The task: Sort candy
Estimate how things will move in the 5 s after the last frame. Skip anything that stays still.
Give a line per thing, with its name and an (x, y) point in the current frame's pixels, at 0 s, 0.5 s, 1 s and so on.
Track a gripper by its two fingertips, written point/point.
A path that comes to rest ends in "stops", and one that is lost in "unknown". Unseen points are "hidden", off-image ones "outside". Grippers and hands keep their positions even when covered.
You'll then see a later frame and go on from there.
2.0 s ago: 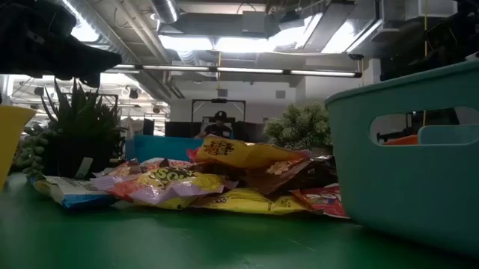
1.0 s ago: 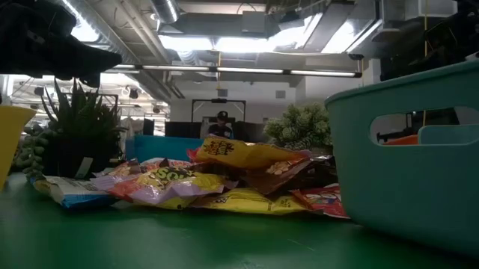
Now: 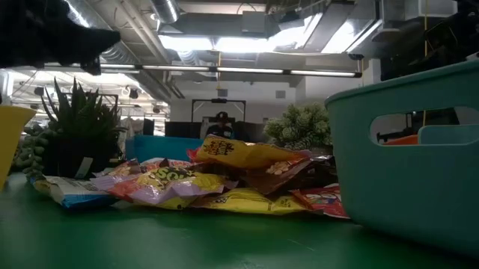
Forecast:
small brown candy packet: (120, 171) (120, 171) (120, 171) (120, 171) (120, 171) (120, 172) (120, 172) (158, 147) (190, 128) (218, 113) (214, 118)
small red candy packet: (204, 156) (204, 156) (204, 156) (204, 156) (204, 156) (204, 156) (204, 156) (215, 150) (221, 150) (223, 153) (223, 153)
yellow Sour Patch Kids bag: (250, 153) (250, 153) (250, 153) (250, 153) (250, 153) (250, 153) (251, 153) (263, 141) (270, 137) (273, 139) (273, 140)
large brown candy bag: (213, 171) (213, 171) (213, 171) (213, 171) (213, 171) (213, 171) (213, 171) (226, 163) (231, 161) stops
robot's left gripper: (119, 31)/(119, 31) (124, 14)/(117, 2) outside (191, 42)/(173, 24) (154, 123)/(119, 123) (144, 178)/(104, 189) (134, 181)/(109, 188) (165, 159)/(146, 164) (220, 107)/(213, 114) (220, 110)/(222, 115) (203, 122)/(207, 126)
robot's right gripper: (385, 76)/(383, 77) (384, 59)/(382, 60) (381, 57)/(379, 58) (381, 57)/(379, 58) (381, 58)/(379, 59) stops

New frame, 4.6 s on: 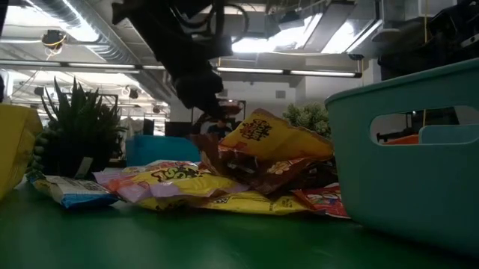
small brown candy packet: (223, 111) (212, 119) (204, 127) (206, 129) (210, 137) hidden hidden hidden hidden hidden hidden
robot's left gripper: (217, 112)/(220, 117) (202, 122)/(207, 127) (202, 124)/(206, 128) (201, 125)/(209, 130) (209, 125)/(218, 129) stops
robot's right gripper: (382, 57)/(380, 59) (382, 63)/(380, 65) (382, 66)/(380, 67) (382, 66)/(380, 67) (385, 43)/(378, 51) (392, 8)/(375, 32) (377, 8)/(362, 32) (352, 45)/(335, 66) (326, 101)/(308, 111) (307, 124)/(290, 132) (305, 139)/(289, 145)

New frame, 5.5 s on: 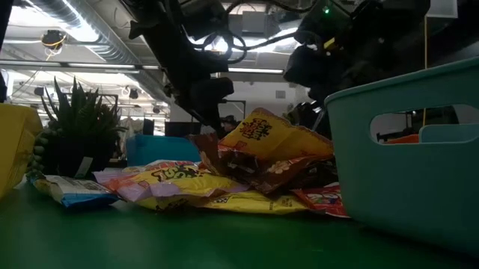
red candy bag: hidden hidden hidden hidden (310, 123) (380, 67) (439, 106) (451, 114) hidden hidden hidden
robot's left gripper: (209, 124)/(219, 128) (211, 124)/(220, 127) (211, 124)/(220, 127) (211, 124)/(220, 127) (211, 124)/(220, 127) (211, 124)/(221, 127) (211, 124)/(221, 127) (212, 123)/(221, 127) (231, 114)/(239, 111) (194, 128)/(200, 124) (178, 159)/(184, 158)
robot's right gripper: (303, 151)/(287, 155) (300, 157)/(290, 159) (296, 158)/(292, 159) (294, 156)/(294, 156) (313, 109)/(313, 109) (398, 48)/(398, 48) (469, 80)/(468, 82) (470, 80)/(467, 83) (469, 79)/(444, 101) stops

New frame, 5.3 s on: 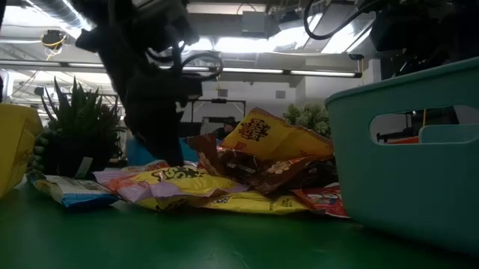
pink and white candy packet: (169, 167) (165, 168) (169, 163) (197, 136) (212, 121) (200, 123) (190, 126) hidden hidden hidden hidden
robot's left gripper: (173, 173)/(178, 173) (169, 180)/(172, 180) (177, 175)/(180, 174) (202, 146)/(206, 144) (217, 124)/(222, 122) (196, 128)/(201, 130) (189, 130)/(194, 132) (188, 130)/(195, 132) (209, 124)/(216, 124) (241, 100)/(244, 93) (222, 89)/(218, 78)
robot's right gripper: (470, 78)/(442, 101) (470, 78)/(442, 101) (470, 77)/(442, 101) (470, 77)/(442, 101) (470, 77)/(442, 101) (469, 77)/(442, 101) (409, 45)/(385, 72) (379, 18)/(356, 47) (351, 16)/(333, 41) stops

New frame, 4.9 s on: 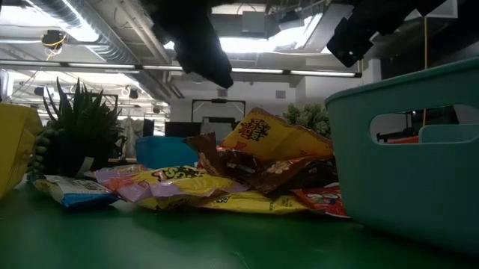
small red candy packet: (223, 153) (223, 153) (223, 153) (222, 157) (222, 162) hidden hidden hidden (241, 154) (264, 120) (286, 94)
yellow Sour Patch Kids bag: (272, 139) (272, 139) (272, 139) (272, 144) (271, 151) (272, 154) (272, 156) (273, 156) (278, 149) (268, 155) (258, 163)
large brown candy bag: (229, 162) (229, 162) (229, 162) (228, 165) (226, 169) (224, 171) (223, 173) (223, 173) (223, 171) stops
robot's left gripper: (229, 84)/(226, 71) (212, 112)/(207, 110) (225, 138)/(214, 145) (229, 164)/(219, 175) (232, 166)/(228, 171) (237, 160)/(230, 171) (239, 174)/(233, 185) (238, 175)/(236, 178) (243, 165)/(243, 165) (263, 118)/(263, 118) (290, 84)/(290, 84)
robot's right gripper: (351, 17)/(333, 41) (351, 17)/(333, 41) (351, 17)/(333, 41) (351, 17)/(333, 41) (351, 17)/(333, 41) (351, 17)/(333, 41) (352, 17)/(333, 42) (352, 17)/(333, 42) (351, 17)/(333, 41) (346, 16)/(326, 38) (325, 42)/(304, 52)

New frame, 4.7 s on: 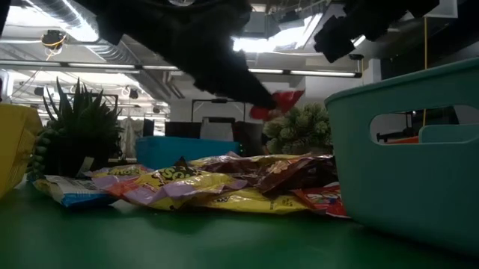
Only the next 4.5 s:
small red candy packet: (277, 105) (292, 87) (294, 81) (303, 76) (335, 72) (401, 97) hidden hidden hidden hidden
robot's left gripper: (278, 100)/(278, 100) (292, 82)/(292, 82) (297, 69)/(297, 69) (297, 69)/(297, 69) (295, 73)/(298, 67) (294, 75)/(299, 67) (294, 75)/(299, 67) (288, 84)/(294, 78) (246, 141)/(258, 137) (219, 161)/(229, 161)
robot's right gripper: (336, 26)/(316, 43) (323, 57)/(302, 63) (320, 65)/(301, 69) (311, 67)/(310, 68) (328, 54)/(328, 54) (431, 69)/(431, 69) (442, 80)/(435, 85) (441, 81)/(417, 96) stops

